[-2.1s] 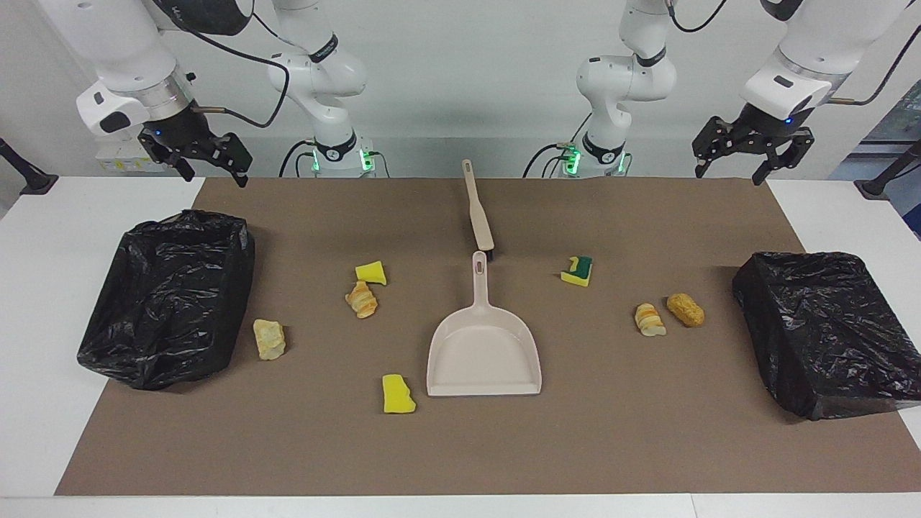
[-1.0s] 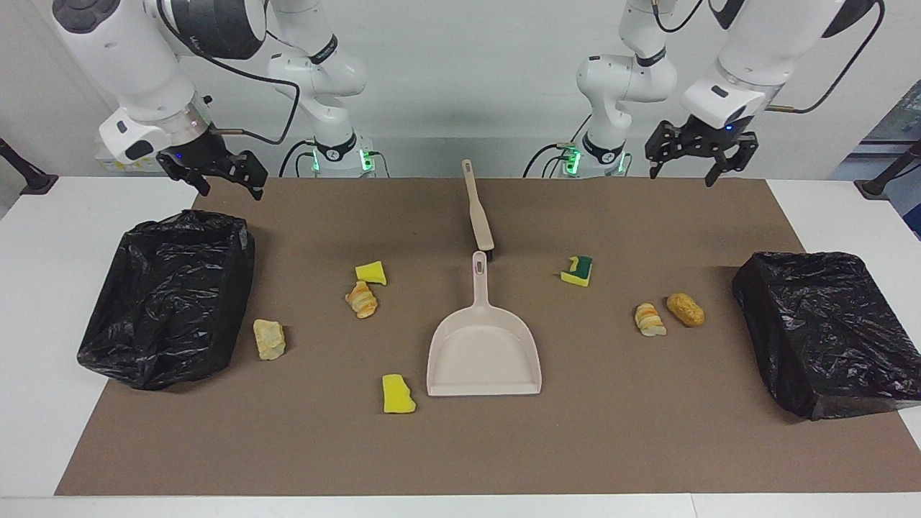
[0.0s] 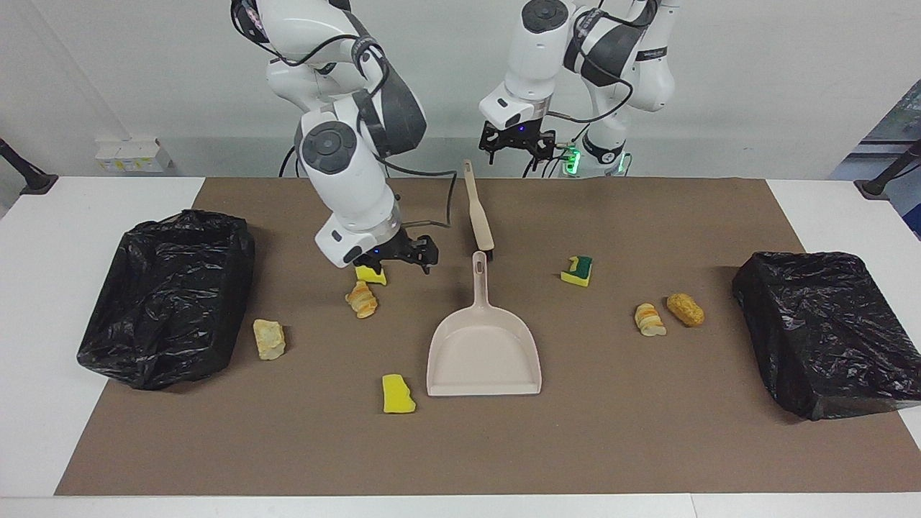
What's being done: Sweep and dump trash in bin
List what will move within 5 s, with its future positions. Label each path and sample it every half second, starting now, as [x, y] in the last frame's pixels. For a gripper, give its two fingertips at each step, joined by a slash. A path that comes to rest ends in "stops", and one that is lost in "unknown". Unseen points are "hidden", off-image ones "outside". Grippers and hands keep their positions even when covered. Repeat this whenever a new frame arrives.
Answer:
beige dustpan: [484, 341] [484, 341] [484, 341] [484, 341] [476, 342] [467, 344] [431, 338] [416, 318] [419, 302] [426, 293] [427, 286]
beige hand brush: [478, 211] [478, 211] hidden hidden hidden [479, 207] [554, 230] [657, 275] [720, 306] [695, 310] [632, 299]
brown potato: [685, 309] [685, 309] [685, 309] [685, 309] [685, 309] [685, 309] [685, 309] [685, 309] [685, 309] [667, 307] [610, 299]
striped croissant piece: [649, 319] [649, 319] [649, 319] [649, 319] [649, 319] [649, 319] [649, 319] [649, 319] [649, 319] [640, 322] [609, 329]
robot's left gripper: [493, 162]/[533, 168] [464, 170]/[498, 176] [452, 178]/[484, 183] [452, 180]/[482, 184] [454, 179]/[479, 182] [472, 179]/[482, 180] [532, 184]/[543, 184] [635, 228]/[646, 227] [700, 264]/[712, 262] [680, 264]/[692, 262] [611, 259]/[622, 259]
robot's right gripper: [378, 271]/[423, 270] [426, 277]/[468, 280] [460, 285]/[499, 286] [469, 290]/[503, 289] [476, 288]/[490, 288] [455, 285]/[469, 283] [382, 288]/[395, 280] [357, 290]/[365, 279] [363, 282]/[368, 270] [376, 281]/[379, 269] [377, 281]/[378, 268]

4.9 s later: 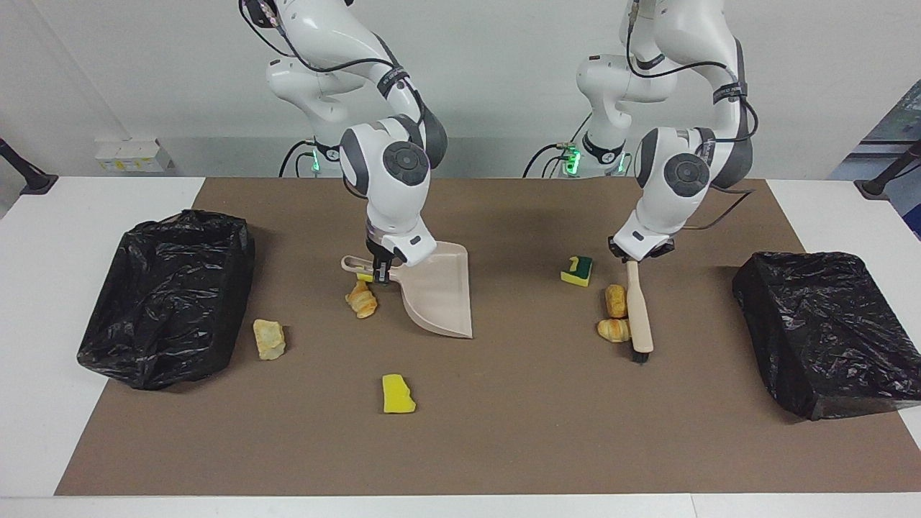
beige hand brush: [638, 307] [617, 277] [605, 245] [595, 247] [584, 273] [536, 271] [465, 257] [473, 252] [513, 275] [570, 324] [581, 339]
green and yellow sponge: [577, 270] [575, 268] [574, 268] [573, 269] [559, 273] [513, 264] [434, 261] [418, 267] stops
brown potato: [616, 301] [592, 292] [589, 291] [589, 291] [573, 300] [521, 294] [448, 290] stops
striped croissant piece: [614, 329] [590, 327] [586, 327] [586, 327] [583, 329] [557, 340] [554, 341] stops
robot's left gripper: [626, 261]/[637, 261] [591, 237]/[602, 235] [572, 204]/[581, 199] [555, 228]/[563, 223] [555, 240]/[565, 238] [502, 229]/[512, 230] [451, 217]/[461, 218] [471, 214]/[481, 215] [553, 263]/[564, 263] [603, 302]/[615, 303] [568, 284]/[579, 286]

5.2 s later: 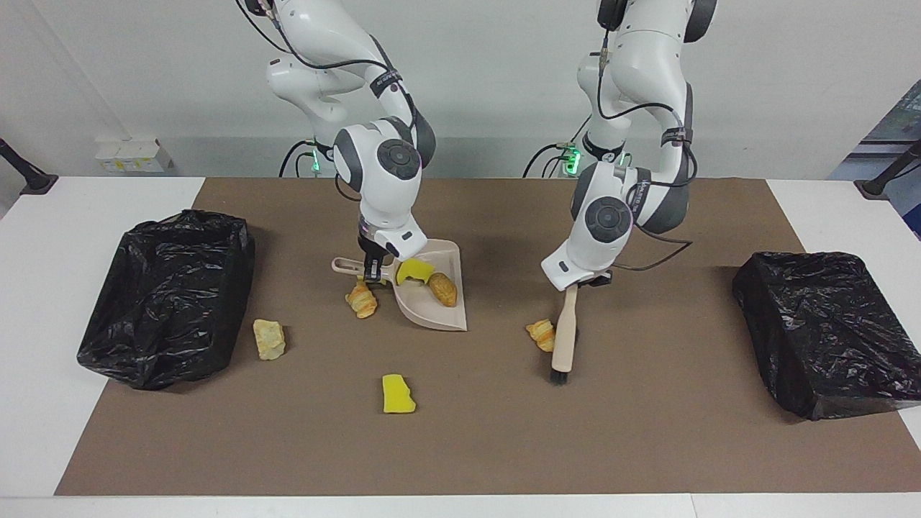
beige dustpan: [419, 283] [417, 283] [414, 283] [405, 286] [392, 290] [361, 290] [287, 279] [216, 268] [145, 259] [118, 267] [101, 258]
beige hand brush: [566, 331] [508, 291] [447, 248] [457, 234] [472, 215] [478, 202] stops
green and yellow sponge: [414, 270] [412, 270] [409, 270] [401, 273] [389, 277] [359, 278] [290, 268] [218, 257] [146, 245] [147, 262] [176, 283]
brown potato: [443, 289] [434, 290] [424, 291] [417, 294] [406, 297] [376, 299] [306, 289] [233, 278] [158, 270] [170, 297] [190, 319]
striped croissant piece: [543, 335] [487, 297] [428, 256] [424, 259] [417, 264] [389, 264] [324, 253] [256, 241] [188, 234] [190, 259] [211, 269]
robot's left gripper: [533, 265]/[543, 268] [474, 225]/[484, 227] [447, 201]/[458, 203] [451, 190]/[462, 191] [460, 171]/[470, 170] [469, 158]/[479, 158] [471, 162]/[480, 162] [471, 164]/[482, 163] [471, 181]/[502, 181] [541, 221]/[582, 222] [658, 219]/[706, 225]
robot's right gripper: [368, 281]/[368, 269] [365, 281]/[366, 269] [360, 284]/[360, 272] [356, 288]/[356, 276] [332, 297]/[333, 285] [291, 298]/[292, 285] [212, 289]/[215, 276] [133, 277]/[138, 264] [48, 250]/[55, 237] [46, 261]/[54, 247] outside/[2, 215]

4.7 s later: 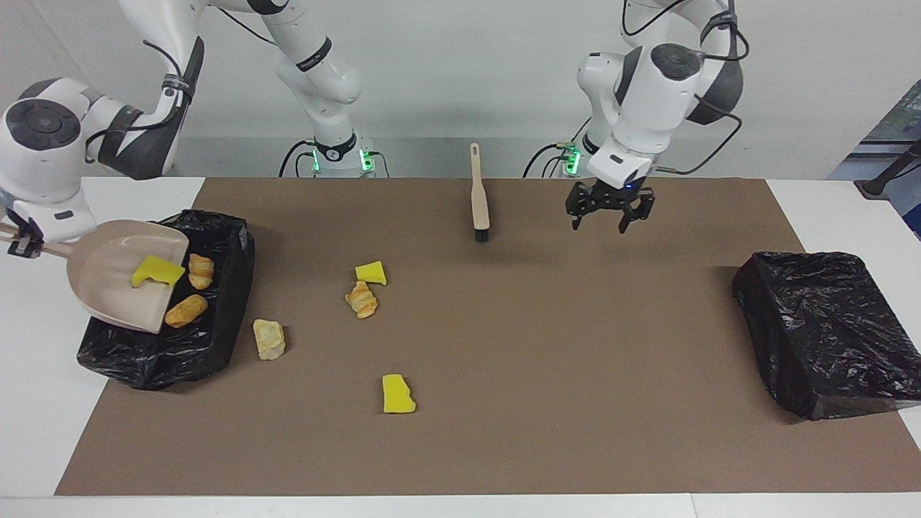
beige dustpan: [115, 272] [94, 251] [153, 282] [238, 323] [314, 349] [377, 354] [432, 348] [479, 342] stops
green and yellow sponge: [157, 272] [185, 289] hidden [186, 289] stops
robot's left gripper: [575, 227]/[618, 230] [691, 211]/[741, 216] [712, 199]/[764, 205] [710, 190]/[763, 197] [721, 191]/[774, 196] [722, 190]/[775, 194] [722, 189]/[775, 194] [722, 189]/[775, 193] [722, 189]/[775, 193] [720, 192]/[774, 197] [679, 213]/[733, 222]
robot's right gripper: [33, 254]/[41, 240] outside/[7, 217] [66, 265]/[74, 251] [163, 294]/[174, 282] [260, 304]/[273, 294] [367, 296]/[381, 292] [449, 289]/[463, 288] [472, 286]/[485, 286] [465, 282]/[489, 282] [456, 250]/[495, 251] [458, 205]/[494, 206]

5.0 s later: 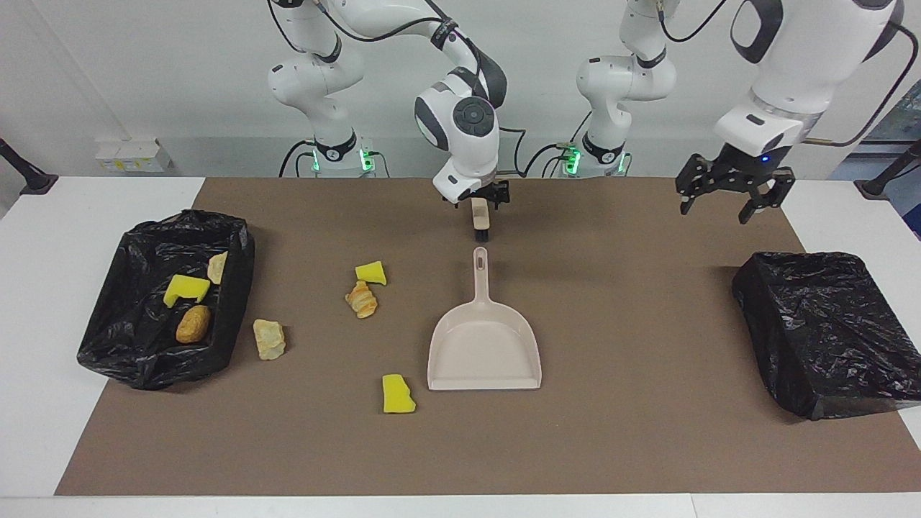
beige dustpan: [484, 338] [484, 338] [484, 338] [484, 338] [485, 340] [494, 343] [508, 345] [508, 332] [506, 318] [501, 308] [492, 298]
beige hand brush: [479, 196] [479, 196] [479, 196] [479, 196] [464, 197] [415, 210] [355, 239] [308, 264] [267, 290] [253, 315] [286, 318]
pale yellow chunk: [269, 338] [269, 338] [269, 338] [269, 338] [269, 338] [269, 338] [269, 338] [269, 338] [269, 338] [270, 338] [296, 332]
robot's left gripper: [689, 210]/[743, 218] [572, 243]/[620, 251] [482, 270]/[523, 277] [460, 276]/[498, 281] [468, 282]/[497, 286] [499, 290]/[512, 293] [537, 290]/[550, 296] [553, 284]/[560, 295] [547, 276]/[554, 286] [544, 271]/[550, 282] [533, 263]/[538, 274]
robot's right gripper: [457, 207]/[493, 208] [455, 182]/[487, 181] [458, 175]/[483, 174] [467, 171]/[480, 170] [463, 171]/[471, 171] [419, 173]/[428, 174] [348, 206]/[359, 207] [285, 236]/[297, 238] [241, 265]/[253, 267] [250, 281]/[262, 282] [307, 270]/[318, 271]

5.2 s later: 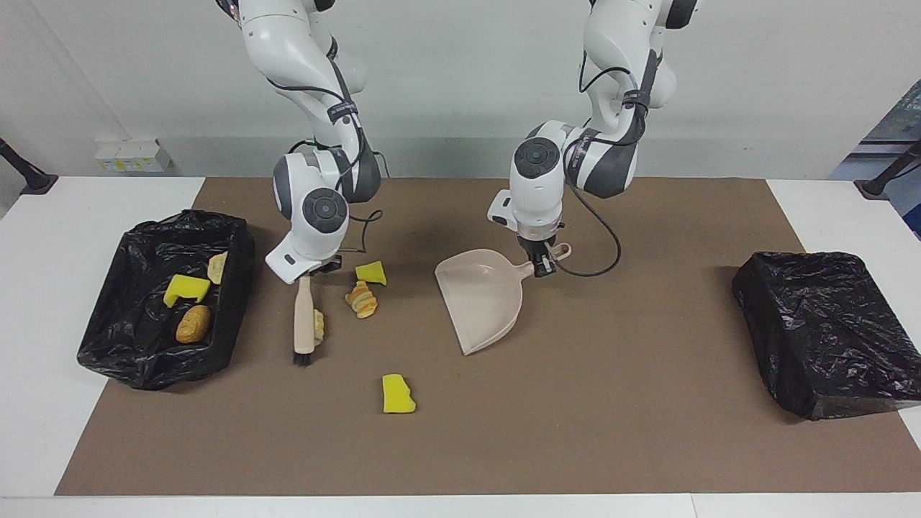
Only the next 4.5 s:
beige dustpan: [488, 295] [487, 285] [485, 278] [485, 276] [485, 276] [486, 275] [486, 271] [487, 269] [490, 272] [493, 286]
beige hand brush: [304, 314] [358, 301] [414, 285] [440, 276] [410, 271] [348, 252] [365, 246] [408, 255] [444, 253] [408, 268]
striped croissant piece: [361, 299] [391, 291] [424, 273] [439, 265] [440, 266] [440, 265] [440, 262] [449, 257] [476, 253] [482, 265]
small yellow sponge wedge: [371, 272] [384, 267] [384, 265] [383, 265] [383, 265] [383, 265] [391, 266] [425, 270] [468, 274] [476, 288]
pale yellow chunk: [312, 328] [365, 313] [431, 298] [472, 292] [471, 292] [474, 291] [473, 287] [472, 285] [477, 288] [487, 302]
robot's right gripper: [325, 265]/[335, 266] [363, 258]/[374, 259] [409, 248]/[418, 248] [439, 238]/[449, 236] [373, 228]/[383, 226] [342, 214]/[352, 214] [381, 211]/[390, 212] [433, 219]/[442, 219] [451, 212]/[461, 211] [395, 229]/[405, 229]

